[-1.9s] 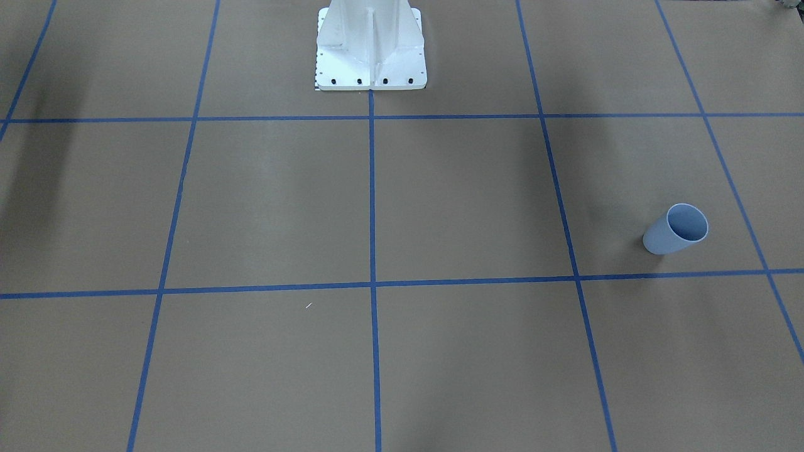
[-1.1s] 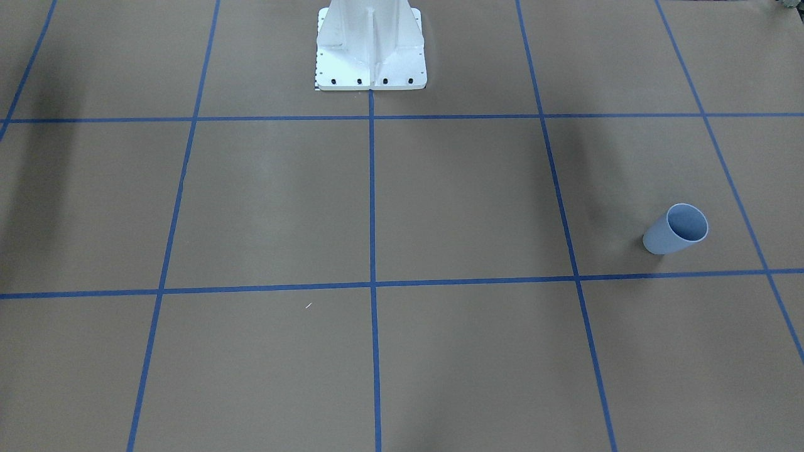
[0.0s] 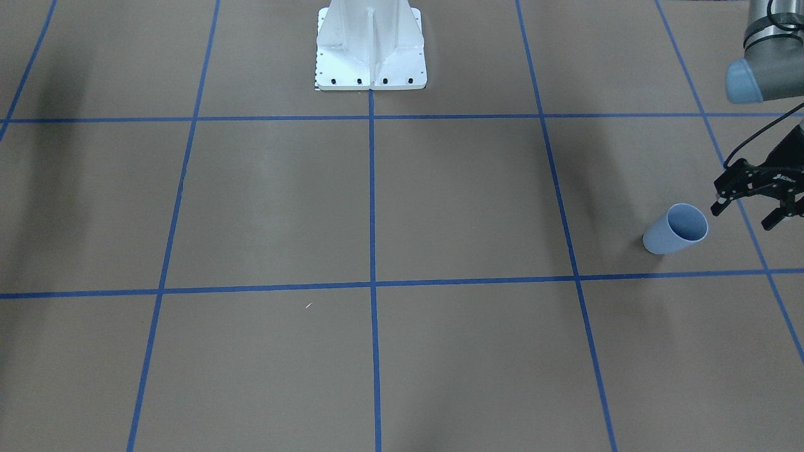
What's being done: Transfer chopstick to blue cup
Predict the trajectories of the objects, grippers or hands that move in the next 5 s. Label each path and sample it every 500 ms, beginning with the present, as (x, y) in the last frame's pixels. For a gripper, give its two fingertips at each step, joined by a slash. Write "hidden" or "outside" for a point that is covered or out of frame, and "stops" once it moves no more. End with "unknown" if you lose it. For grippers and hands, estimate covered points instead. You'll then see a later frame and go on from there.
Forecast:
blue cup: (676, 230) (662, 234) (649, 238) (581, 237) (464, 229) (389, 206) (367, 194) (366, 187) (365, 180) stops
robot's left gripper: (760, 231)/(713, 219) (728, 243)/(684, 235) (683, 247)/(675, 245) (631, 257)/(629, 257) (479, 241)/(477, 241) (393, 212)/(390, 212) (381, 195)/(378, 195) (379, 184)/(376, 184) (393, 186)/(369, 182) (447, 190)/(399, 178) (590, 216)/(537, 195)

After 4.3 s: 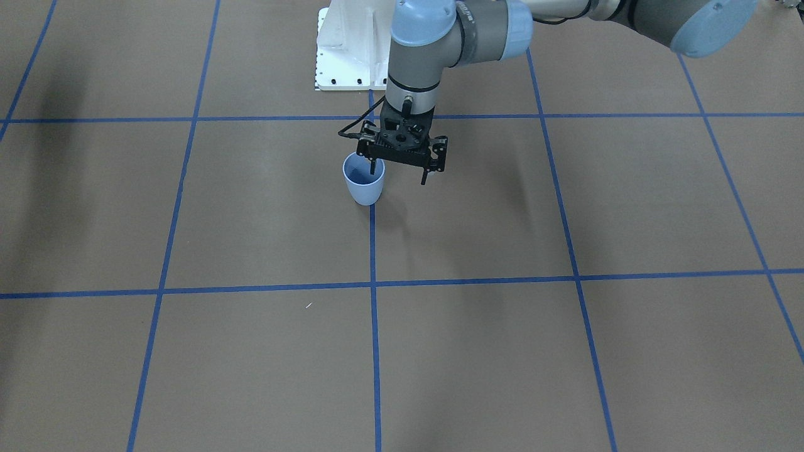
robot's left gripper: (419, 186)/(372, 176) (523, 202)/(472, 184) (739, 241)/(679, 214) outside outside outside outside outside outside outside outside

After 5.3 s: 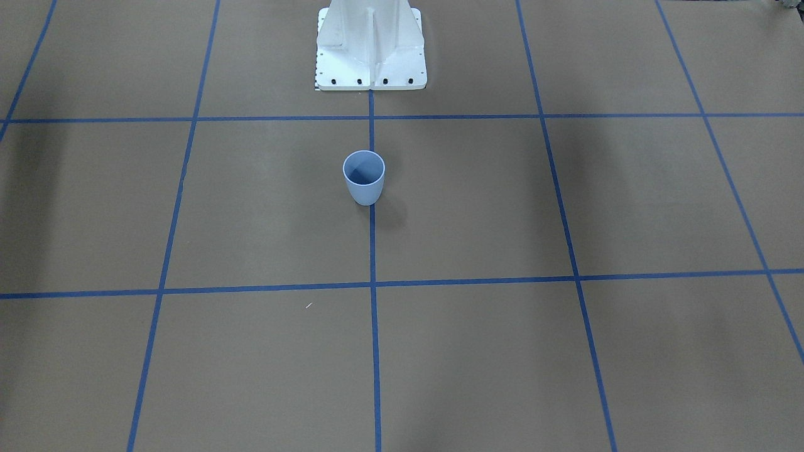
pink chopstick: hidden (5, 185) (193, 187) (289, 175) (331, 166) (339, 166) (345, 168) (348, 174) (352, 179) stops
robot's right gripper: outside outside (167, 198)/(162, 196) (273, 171)/(269, 168) (307, 159)/(304, 156) (317, 159)/(313, 156) (325, 168)/(312, 158) (316, 183)/(272, 156) (185, 249)/(127, 225) (4, 262)/outside outside

